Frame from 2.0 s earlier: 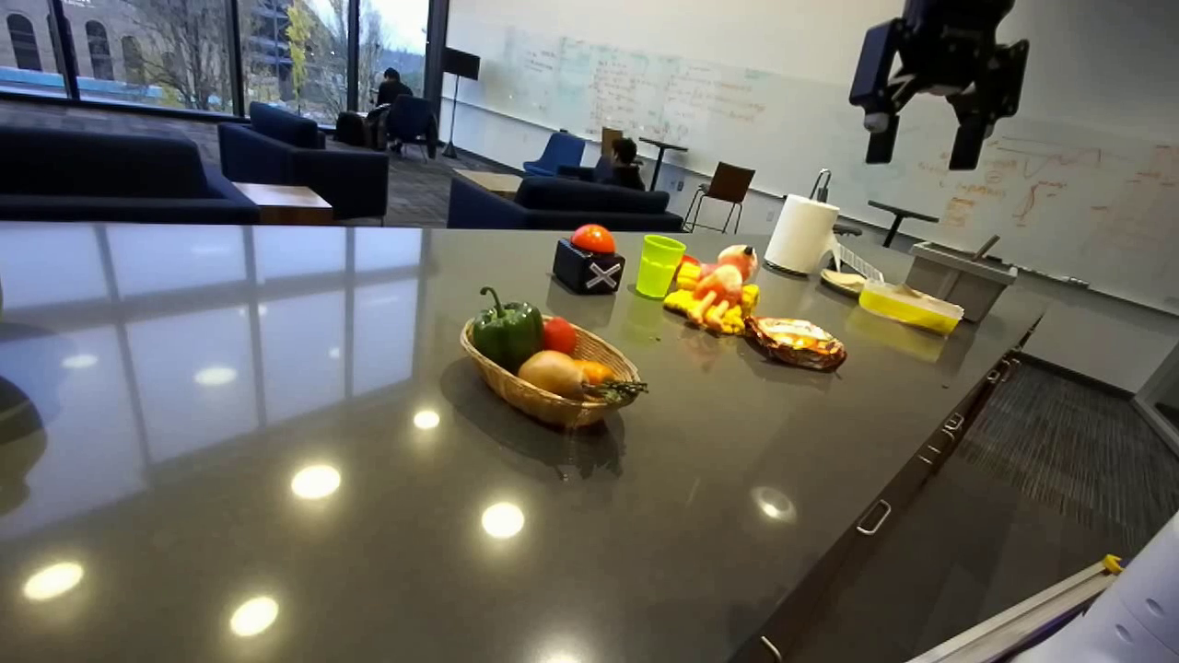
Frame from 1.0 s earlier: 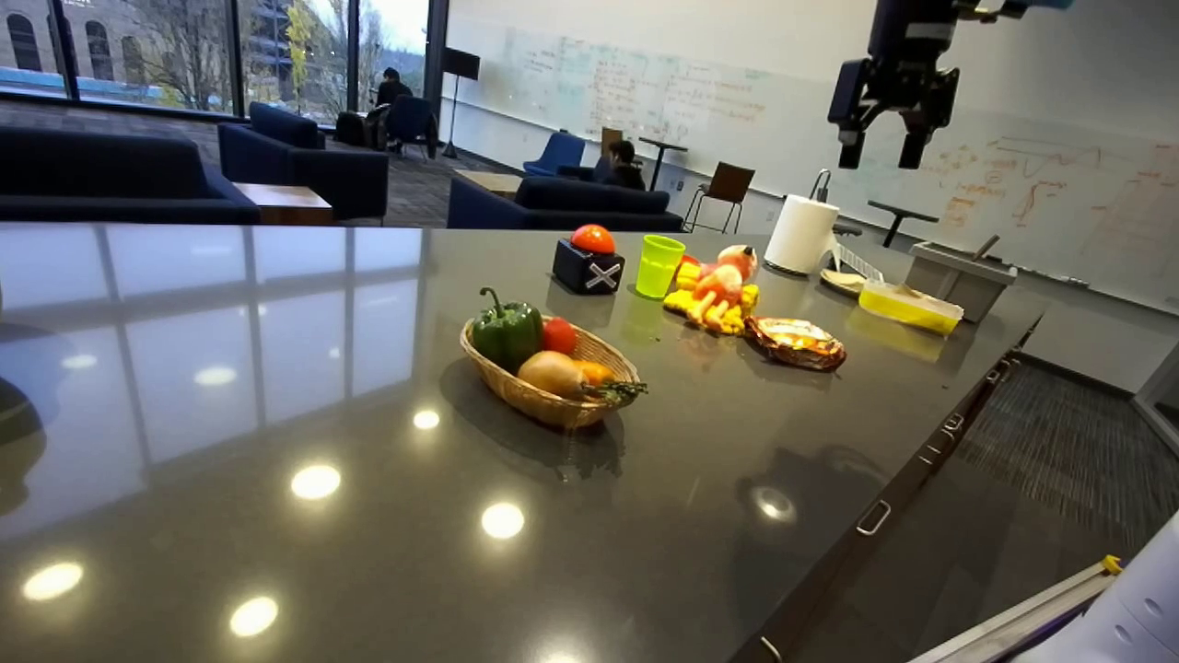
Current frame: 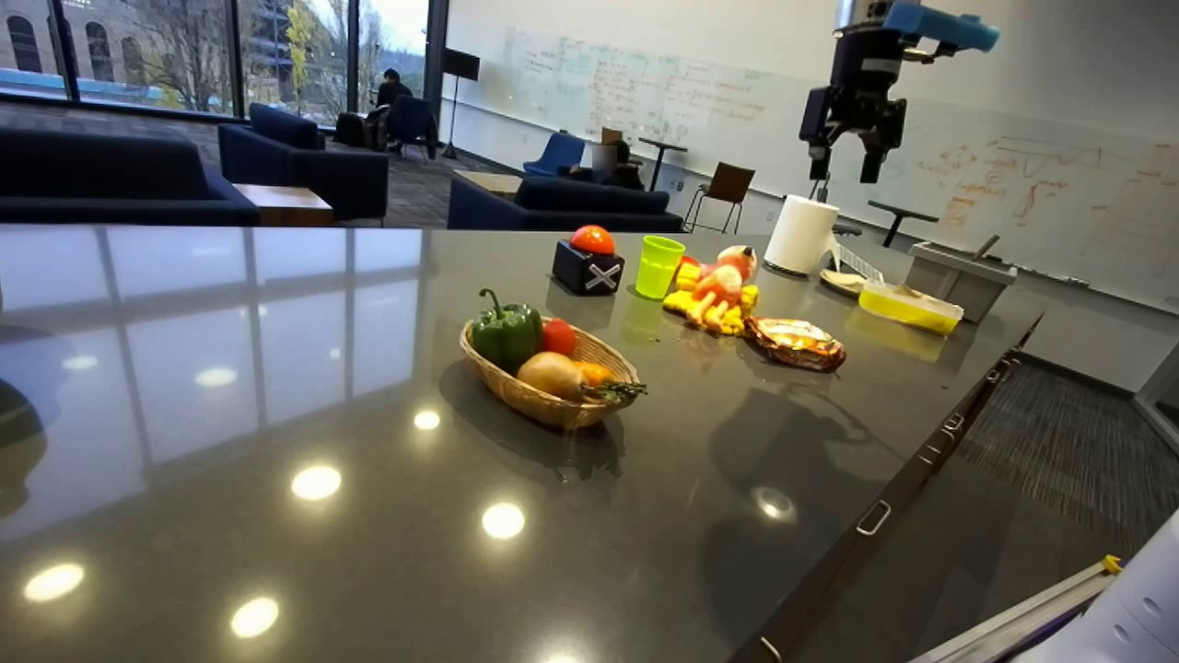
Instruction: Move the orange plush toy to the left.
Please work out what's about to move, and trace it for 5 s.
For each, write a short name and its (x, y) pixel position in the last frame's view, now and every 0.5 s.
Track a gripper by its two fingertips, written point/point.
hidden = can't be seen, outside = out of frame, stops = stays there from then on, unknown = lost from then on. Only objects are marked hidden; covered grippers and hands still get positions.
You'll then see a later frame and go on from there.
orange-pink flamingo plush toy: (720, 284) (720, 284) (720, 284) (720, 284) (720, 284) (720, 284) (720, 284) (720, 284) (719, 283) (708, 274) (691, 247)
gripper: (864, 186)/(818, 183) (863, 187)/(818, 184) (846, 216)/(802, 213) (825, 237)/(782, 235) (802, 244)/(761, 241) (783, 246)/(744, 243) (764, 247)/(726, 241) (758, 266)/(719, 260) (748, 276)/(718, 271) (732, 261)/(712, 257) (717, 229)/(696, 226)

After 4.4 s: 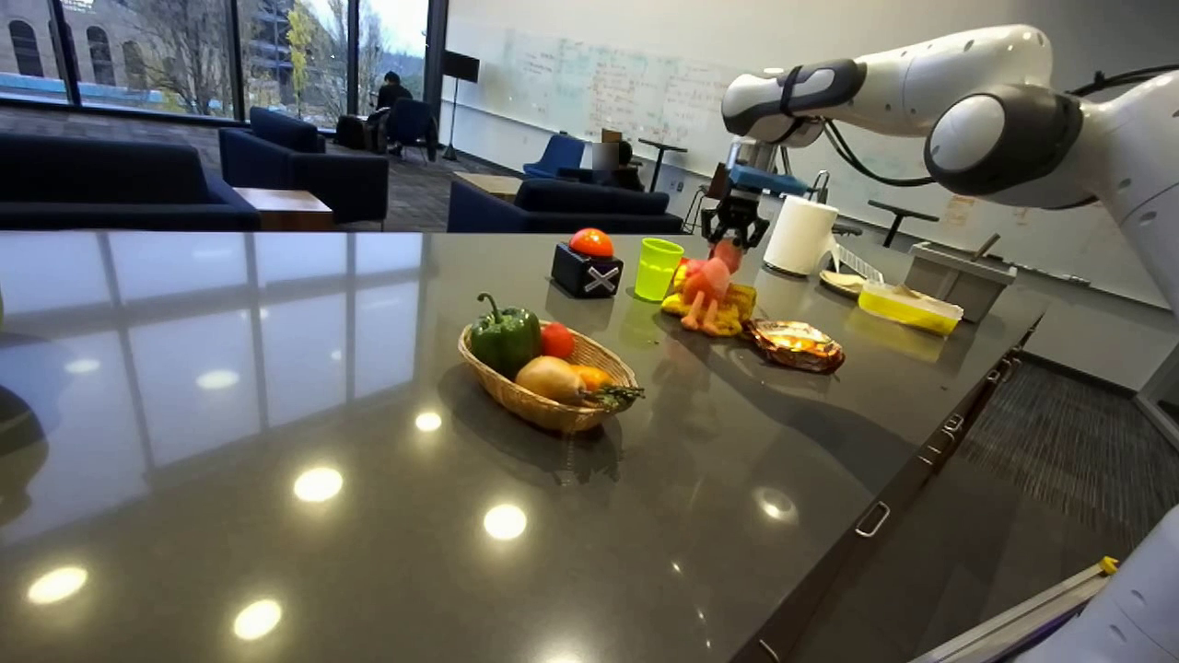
orange-pink flamingo plush toy: (711, 280) (696, 251) (671, 240) (644, 240) (615, 241) (588, 231) (560, 221) (570, 220) (592, 208) (614, 215) (637, 247)
gripper: (735, 265)/(714, 261) (722, 236)/(701, 233) (695, 210)/(675, 208) (657, 217)/(639, 216) (627, 215)/(611, 217) (595, 201)/(581, 205) (565, 185)/(552, 188) (573, 186)/(559, 188) (596, 171)/(580, 172) (623, 179)/(607, 180) (650, 211)/(634, 214)

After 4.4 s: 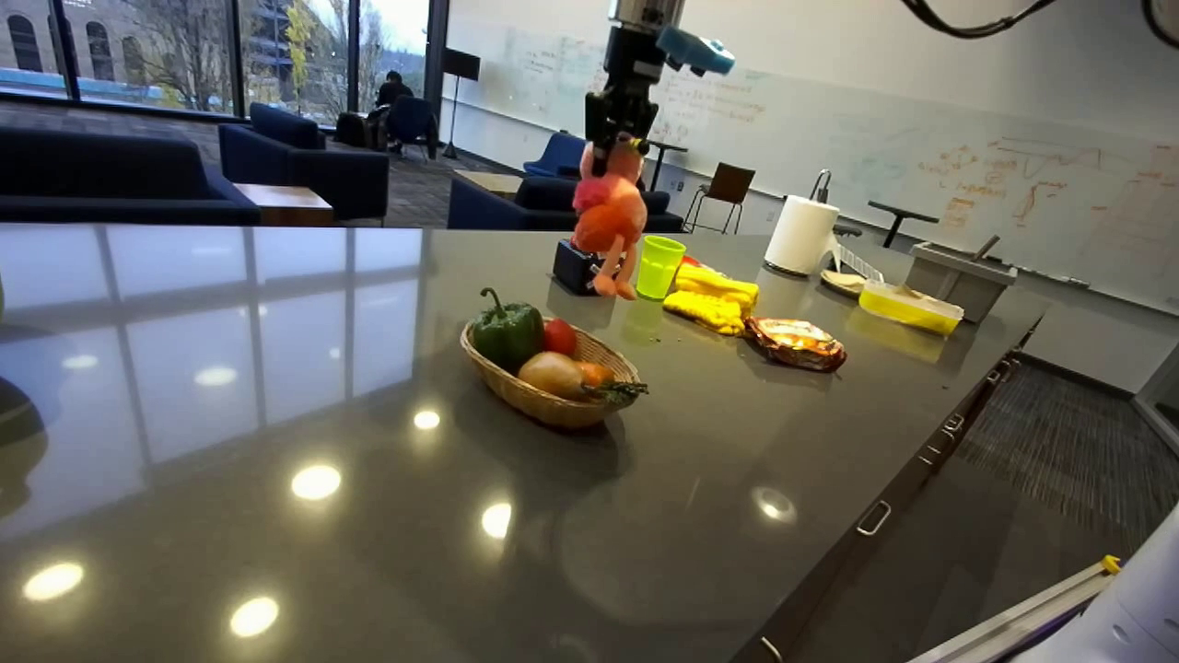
orange-pink flamingo plush toy: (610, 208) (632, 240) (655, 272) (678, 302) (699, 301) (706, 303) (695, 313) (683, 330) (670, 348) (675, 362) (680, 376)
gripper: (617, 174)/(601, 176) (646, 205)/(629, 207) (667, 239)/(651, 243) (678, 258)/(661, 264) (687, 252)/(675, 261) (697, 255)/(692, 266) (674, 253)/(671, 265) (658, 270)/(656, 284) (651, 298)/(648, 311) (660, 328)/(658, 341) (665, 338)/(664, 352)

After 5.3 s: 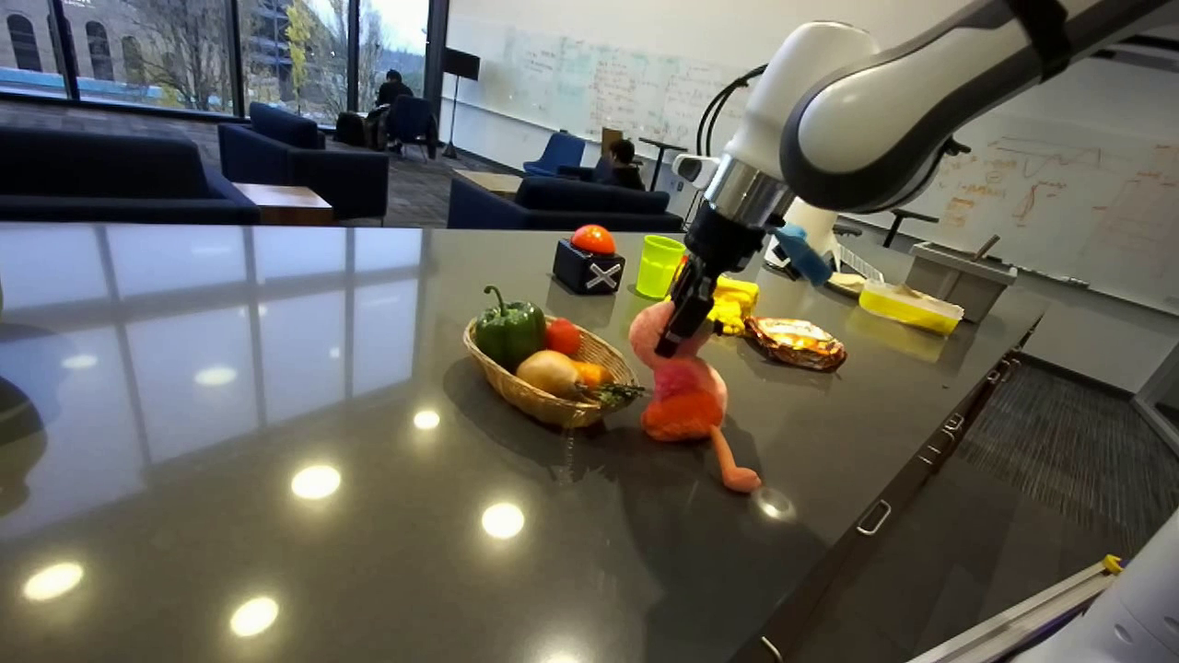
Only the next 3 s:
orange-pink flamingo plush toy: (683, 385) (675, 378) (666, 370) (654, 363) (640, 358) stops
gripper: (662, 338)/(661, 353) (645, 327)/(644, 345) (638, 316)/(637, 334) (640, 303)/(637, 332) (649, 257)/(640, 288) (714, 232)/(696, 256) (803, 233)/(780, 251)

